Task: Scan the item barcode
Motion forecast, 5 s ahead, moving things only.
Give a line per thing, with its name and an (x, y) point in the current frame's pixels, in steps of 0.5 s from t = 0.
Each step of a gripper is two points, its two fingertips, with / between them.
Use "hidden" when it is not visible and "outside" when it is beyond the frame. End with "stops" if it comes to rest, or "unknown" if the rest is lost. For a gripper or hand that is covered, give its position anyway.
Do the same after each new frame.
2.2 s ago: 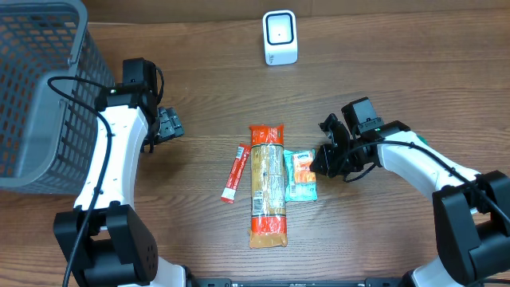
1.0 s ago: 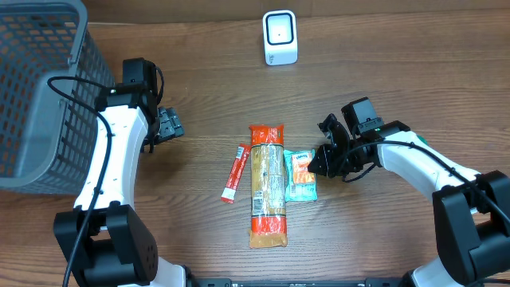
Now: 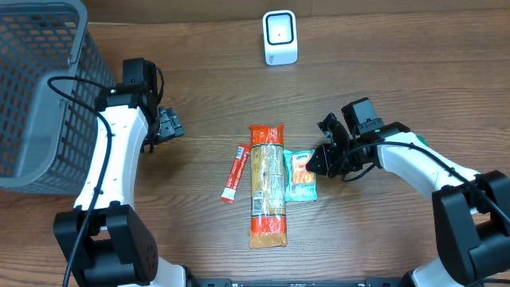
small orange tissue pack: (303, 169) (302, 169) (303, 163) (305, 157) (310, 154) (314, 151) (317, 148) (320, 143) (325, 147) (327, 152) (321, 158)
robot's right gripper: (306, 169)/(313, 169) (306, 170)/(309, 170) (302, 169)/(302, 169) (323, 155)/(323, 155) (327, 153)/(327, 153) (327, 147)/(327, 147) (324, 141)/(324, 141) (331, 143)/(331, 143) (336, 148)/(336, 148) (339, 153)/(339, 153) (330, 158)/(330, 158)

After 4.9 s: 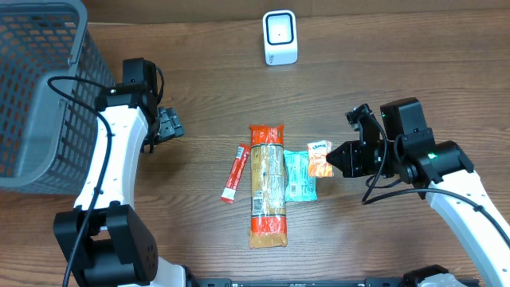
small orange tissue pack: (320, 159) (325, 155) (337, 120) (326, 88) (314, 57) (308, 38) hidden hidden hidden hidden (405, 106)
robot's right gripper: (329, 158)/(329, 158) (335, 155)/(335, 155) (348, 119)/(348, 119) (343, 90)/(343, 90) (323, 70)/(323, 70) (297, 34)/(297, 34) (286, 23)/(286, 23) (285, 30)/(285, 30) (295, 34)/(295, 34) (406, 36)/(406, 36) (398, 113)/(398, 113)

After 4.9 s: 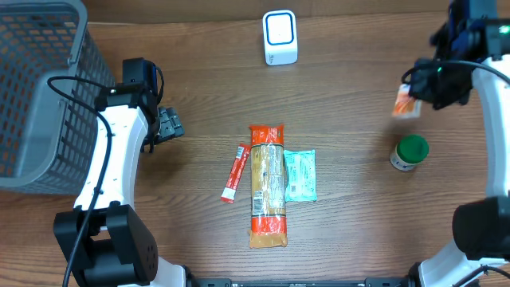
small orange tissue pack: (407, 101) (395, 125) (383, 148) hidden hidden hidden hidden hidden hidden hidden hidden
teal wipes packet: (300, 175) (300, 175) (300, 175) (300, 175) (300, 175) (301, 175) (306, 175) (310, 175) (317, 176) stops
robot's right gripper: (411, 101)/(411, 101) (381, 137)/(381, 137) (368, 129)/(386, 132) (314, 150)/(332, 148) (294, 172)/(319, 162) (294, 170)/(323, 159) (293, 160)/(322, 148) (301, 167)/(331, 155) (321, 167)/(357, 162) (309, 160)/(331, 156) (306, 178)/(306, 178)

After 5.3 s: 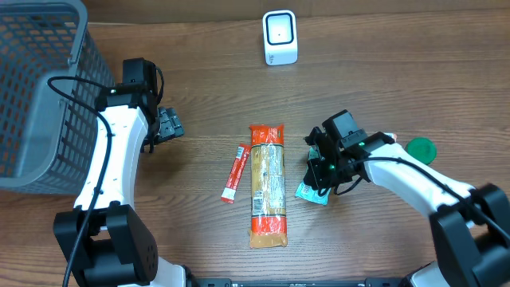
teal wipes packet: (318, 176) (318, 175) (318, 164) stops
robot's right gripper: (305, 183)/(305, 183) (306, 186)/(306, 186) (308, 172)/(308, 172) (300, 162)/(300, 162) (307, 168)/(307, 168) (308, 175)/(308, 175) (319, 178)/(320, 177) (319, 183)/(323, 182) (307, 143)/(337, 136) (315, 155)/(338, 151) (317, 151)/(341, 150)

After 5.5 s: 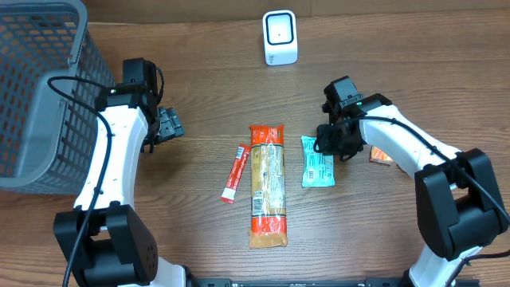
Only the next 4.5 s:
teal wipes packet: (317, 161) (317, 162) (316, 163) (315, 164) (316, 164) (316, 164) (317, 156) (315, 132) (315, 94) (321, 41)
robot's right gripper: (321, 152)/(330, 151) (338, 168)/(346, 169) (315, 190)/(323, 189) (309, 167)/(324, 165) (328, 154)/(346, 152) (323, 163)/(335, 160) (334, 155)/(335, 155) (332, 148)/(332, 148) (339, 92)/(339, 92) (341, 41)/(341, 41)

